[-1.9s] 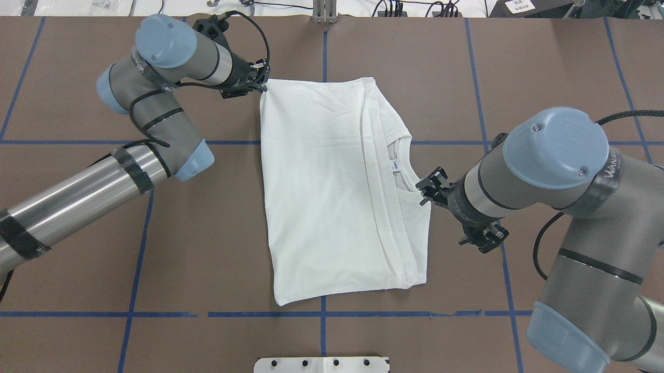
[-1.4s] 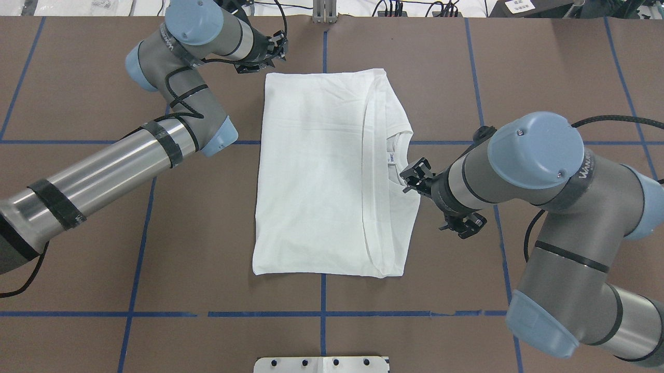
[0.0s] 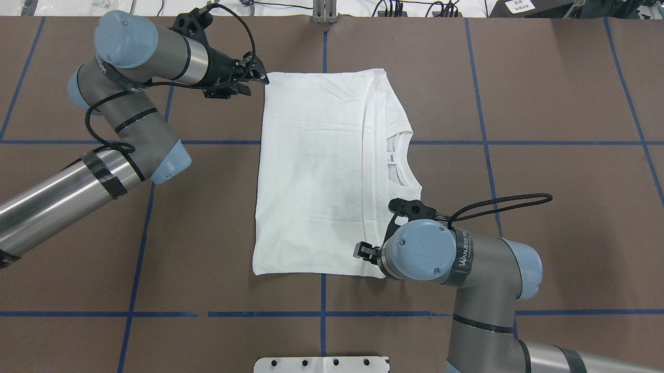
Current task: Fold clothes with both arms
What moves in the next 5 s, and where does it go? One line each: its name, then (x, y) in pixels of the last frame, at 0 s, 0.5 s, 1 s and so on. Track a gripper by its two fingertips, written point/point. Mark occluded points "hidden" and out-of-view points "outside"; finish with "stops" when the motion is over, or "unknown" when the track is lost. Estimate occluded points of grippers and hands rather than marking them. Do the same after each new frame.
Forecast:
robot's right gripper: (368, 257)/(407, 268) (376, 256)/(415, 266) (400, 257)/(440, 266) (400, 257)/(440, 269) (383, 243)/(414, 271) (383, 241)/(409, 271) (384, 246)/(407, 274) (385, 252)/(405, 275) (386, 255)/(402, 273) (390, 261)/(395, 267) (391, 262)/(393, 265)

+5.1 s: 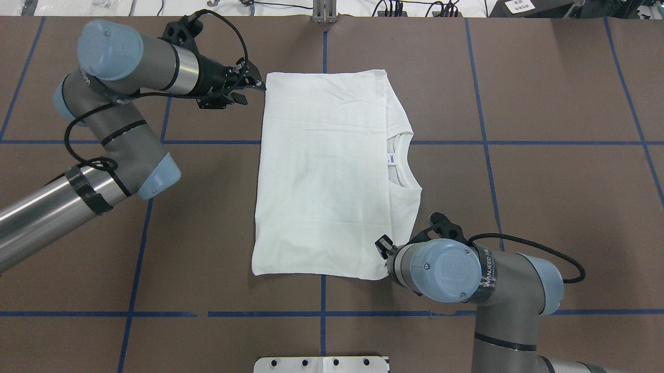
white t-shirt: (331, 175) (333, 177) (333, 177) (333, 177) (333, 177) (333, 177) (333, 183) (332, 214) (334, 232) (334, 214) (342, 193)
robot's left gripper: (249, 101)/(266, 89) (256, 187)/(275, 175) (252, 255)/(273, 243) (251, 267)/(272, 257) (252, 270)/(271, 260) (260, 272)/(264, 270) (260, 277)/(260, 276) (255, 309)/(256, 308) (261, 324)/(262, 323) (273, 288)/(274, 287) (278, 193)/(279, 193)
robot's right gripper: (391, 262)/(393, 265) (392, 264)/(395, 266) (393, 264)/(395, 267) (392, 264)/(394, 267) (391, 264)/(393, 267) (391, 264)/(393, 267) (392, 266)/(395, 269) (407, 292)/(410, 295) (403, 315)/(406, 318) (413, 262)/(416, 266) (407, 187)/(409, 190)

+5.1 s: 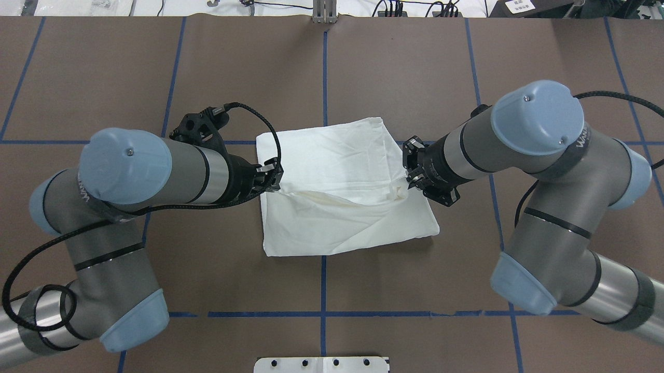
white t-shirt: (343, 191) (339, 184) (334, 178) (332, 176) stops
robot's left gripper: (276, 185)/(277, 185) (270, 147)/(271, 146) (262, 130)/(263, 130) (243, 116)/(256, 109) (222, 97)/(236, 91) (154, 83)/(169, 84) (36, 63)/(51, 68) outside outside outside outside
robot's right gripper: (405, 180)/(408, 183) (387, 142)/(389, 145) (376, 122)/(379, 125) (381, 84)/(400, 101) (413, 63)/(443, 87) (504, 69)/(540, 84) (621, 73)/(661, 78) outside outside outside outside

